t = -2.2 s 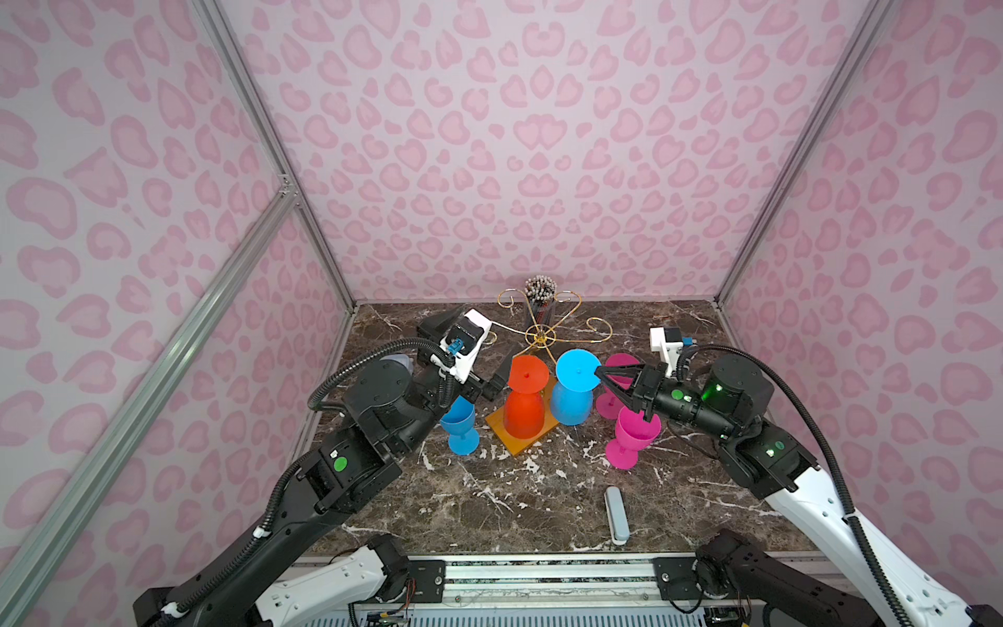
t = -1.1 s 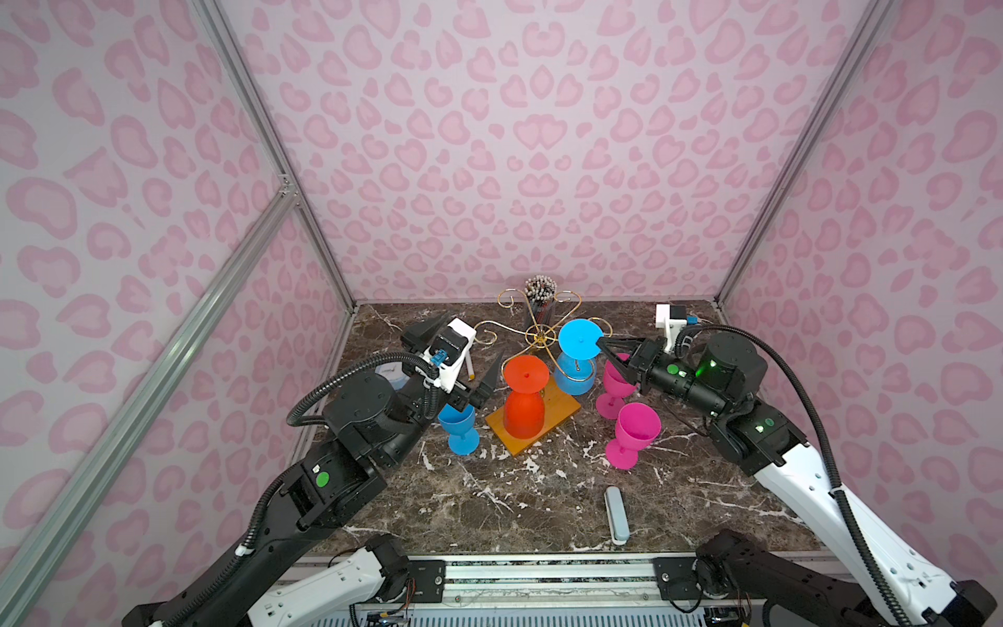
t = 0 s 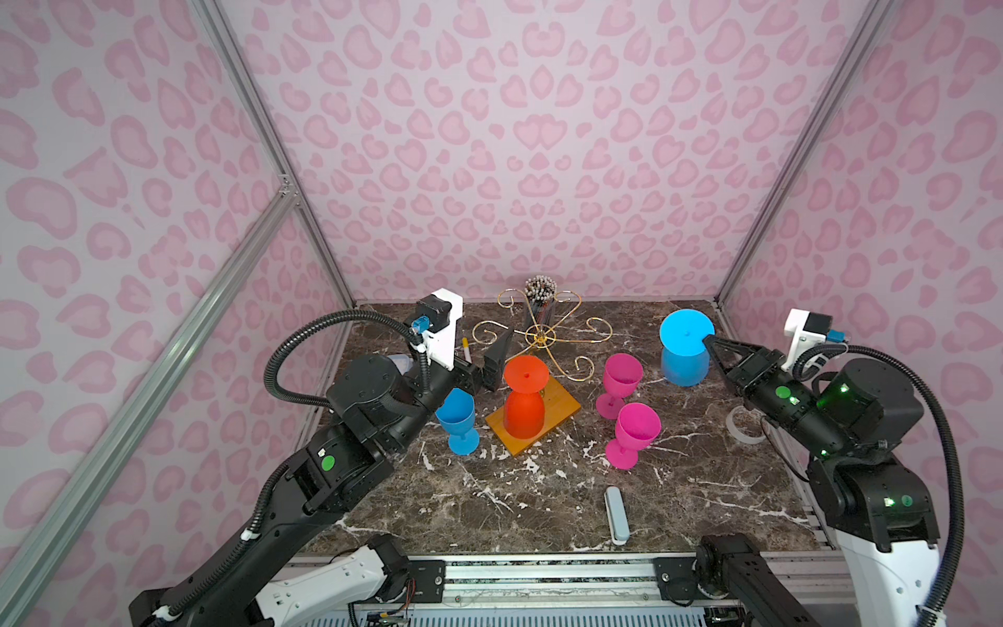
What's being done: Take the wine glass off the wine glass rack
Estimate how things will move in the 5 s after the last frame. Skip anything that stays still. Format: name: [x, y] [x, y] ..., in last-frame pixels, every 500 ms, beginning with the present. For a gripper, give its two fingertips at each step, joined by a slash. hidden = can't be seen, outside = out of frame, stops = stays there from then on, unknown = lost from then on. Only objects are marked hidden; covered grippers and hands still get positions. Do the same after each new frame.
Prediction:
blue plastic wine glass: [685, 353] [737, 313] [704, 299] [654, 305] [625, 304] [626, 299] [631, 299] [628, 297] [594, 285] [560, 273] [548, 282]
left gripper: [512, 328]/[456, 304] [536, 296]/[484, 281] [570, 290]/[547, 284] [604, 315]/[583, 304] [624, 333]/[607, 319] [627, 341]/[614, 326] [629, 342]/[619, 330] [623, 341]/[615, 332] [587, 330]/[579, 322] [552, 318]/[543, 313] [527, 312]/[520, 306]
right gripper: [704, 340]/[708, 337] [730, 324]/[735, 320] [694, 335]/[699, 331] [655, 361]/[659, 356] [632, 372]/[635, 368] [629, 371]/[632, 366] [630, 375]/[634, 368] [636, 372]/[641, 364] [659, 341]/[675, 334] [682, 310]/[709, 304] [673, 288]/[692, 283]

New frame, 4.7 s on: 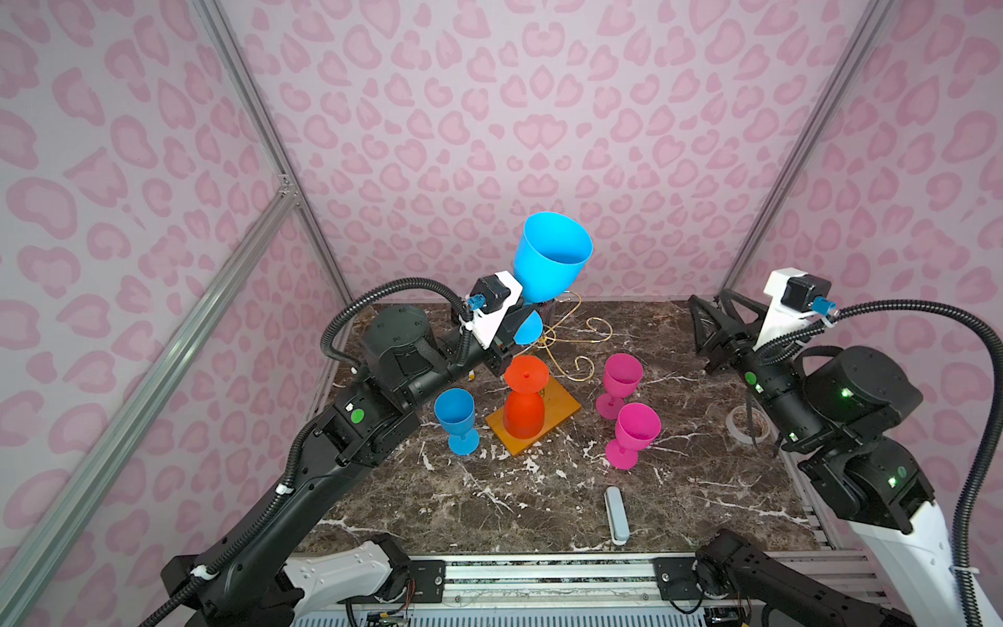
blue plastic wine glass: [547, 268] [550, 292] [558, 299] [570, 307] [583, 317] [609, 293] [635, 270] [688, 321] [681, 388] [645, 425] [605, 440]
left gripper: [538, 313]/[528, 309] [519, 311]/[514, 305] [521, 309]/[517, 303] [531, 314]/[529, 307] [542, 321]/[541, 313] [546, 324]/[528, 302] [550, 326]/[516, 290] [511, 343]/[465, 303] [504, 345]/[454, 307] stops
right gripper: [691, 298]/[722, 292] [661, 282]/[672, 277] [626, 295]/[631, 289] [617, 306]/[622, 299] [614, 313]/[621, 306] [643, 294]/[648, 288] [671, 274]/[675, 270] [725, 326]/[730, 321] [715, 390]/[720, 385] [678, 422]/[682, 417] [633, 429]/[638, 425]

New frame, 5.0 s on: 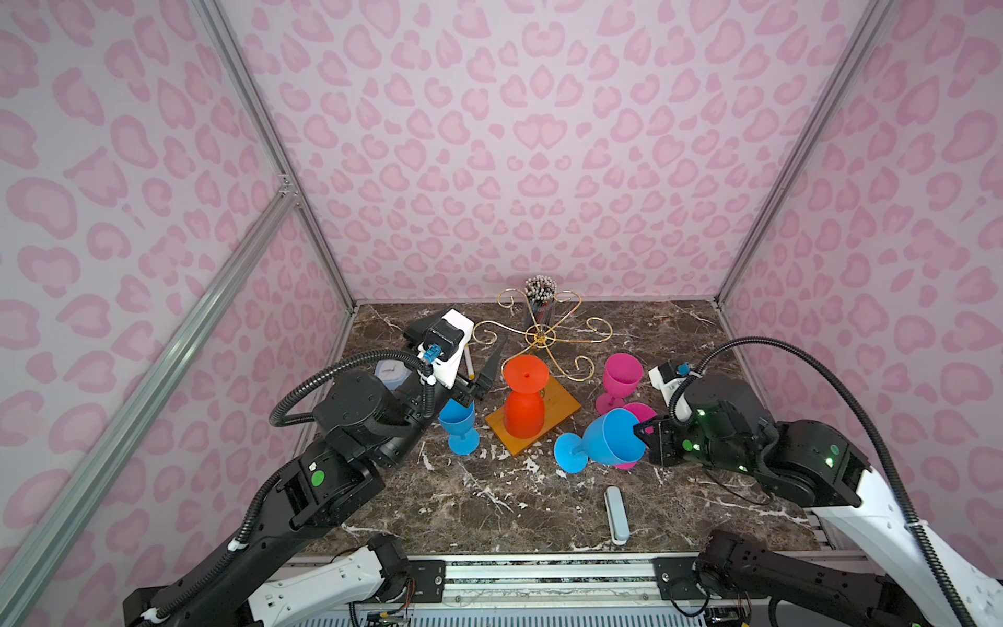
blue plastic wine glass: [605, 440] [598, 457] [592, 469] [588, 476] stops
left gripper: [503, 345]/[451, 309] [509, 343]/[458, 307] [507, 343]/[456, 309] [506, 343]/[456, 309] [506, 343]/[456, 309] [505, 345]/[454, 310] [502, 348]/[450, 312] [496, 348]/[444, 315] [478, 340]/[422, 314] [465, 332]/[401, 314] [465, 343]/[404, 330]
right gripper: [633, 429]/[638, 425] [621, 449]/[625, 444] [608, 456]/[613, 451] [600, 457]/[604, 453] [596, 458]/[600, 453] [595, 457]/[601, 452] [612, 442]/[620, 436] [626, 412]/[635, 406] [603, 375]/[613, 369] [590, 367]/[601, 361] [578, 368]/[588, 362]

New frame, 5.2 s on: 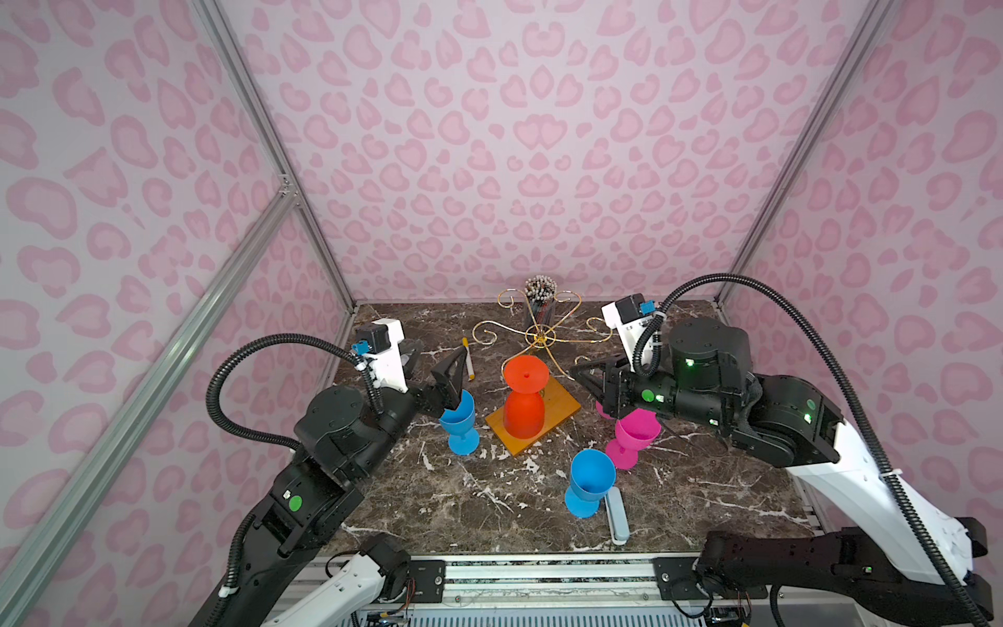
left gripper: [465, 348]/[411, 342] [461, 368]/[415, 370] [454, 373]/[411, 381] [457, 374]/[412, 381] [459, 375]/[414, 381] [456, 378]/[411, 383] [454, 380]/[409, 385] [454, 381]/[409, 386] [452, 382]/[406, 387] [447, 384]/[401, 388] [444, 385]/[397, 390]
right gripper: [569, 371]/[580, 365] [559, 390]/[570, 382] [552, 434]/[563, 426] [545, 419]/[552, 408] [538, 404]/[542, 390] [533, 396]/[537, 387] [531, 392]/[534, 386] stops

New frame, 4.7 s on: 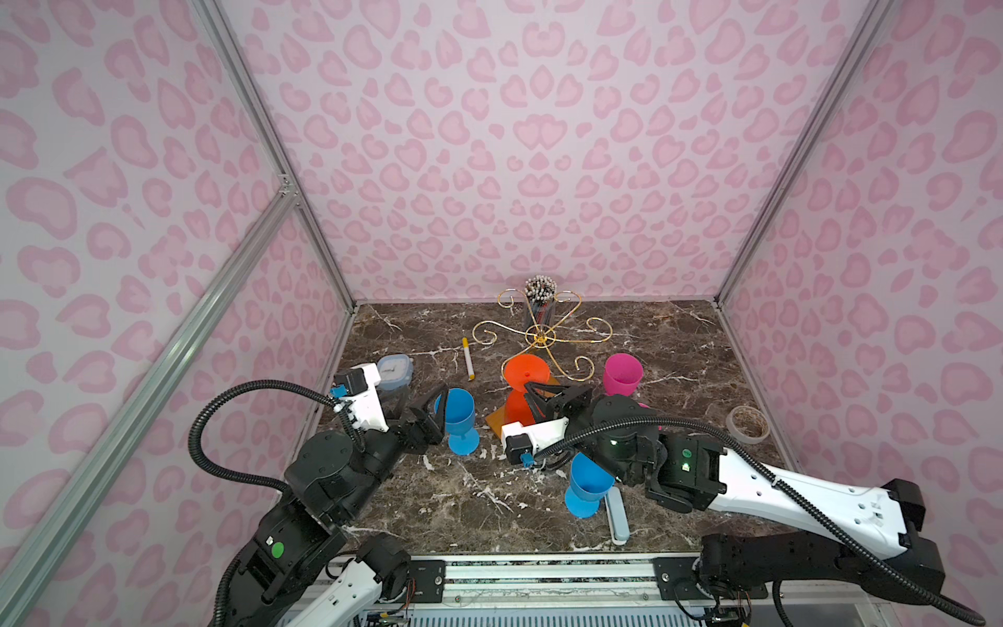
orange plastic wine glass: [525, 400] [520, 400] [515, 403] [511, 406] [507, 403] [504, 396] [507, 385] [518, 381] [527, 387] [535, 403] [543, 419]
right gripper: [525, 387]/[528, 382] [525, 387]/[528, 383] [523, 389]/[526, 384] [517, 393]/[521, 388] [511, 391]/[514, 386] [507, 385]/[510, 380] [511, 372]/[514, 368] [524, 368]/[527, 363] [531, 374]/[535, 370] [540, 389]/[544, 385] [558, 402]/[561, 397]

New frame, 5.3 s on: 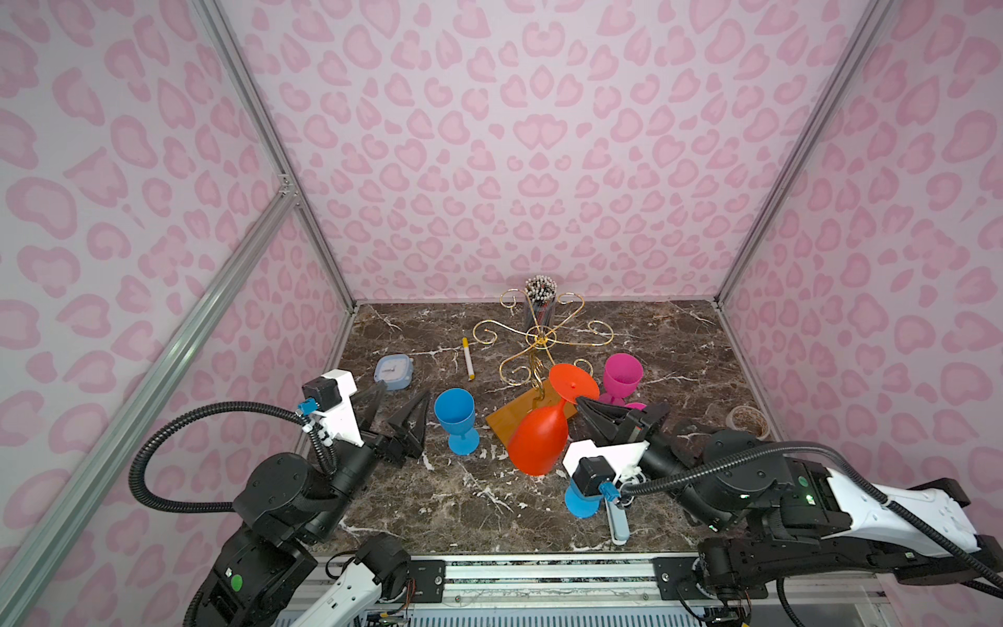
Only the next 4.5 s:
orange plastic wine glass: [545, 428] [554, 383] [562, 337] [569, 303] [572, 316] [573, 323] [571, 324] [561, 328] [522, 357] [514, 426]
left gripper: [426, 389]/[384, 382] [459, 373]/[416, 359] [491, 357]/[449, 335] [519, 343]/[480, 316] [529, 334]/[508, 315] [538, 329]/[530, 318] [539, 328]/[533, 323] [526, 330]/[522, 327] [481, 361]/[476, 356] [480, 411]/[475, 406]
right gripper: [575, 403]/[578, 398] [597, 358]/[601, 353] [619, 312]/[623, 307] [636, 278]/[641, 273] [636, 287]/[641, 283] [637, 293]/[642, 288] [636, 299]/[645, 289] [650, 298]/[674, 282] [675, 284]/[708, 273] [685, 287]/[719, 277]

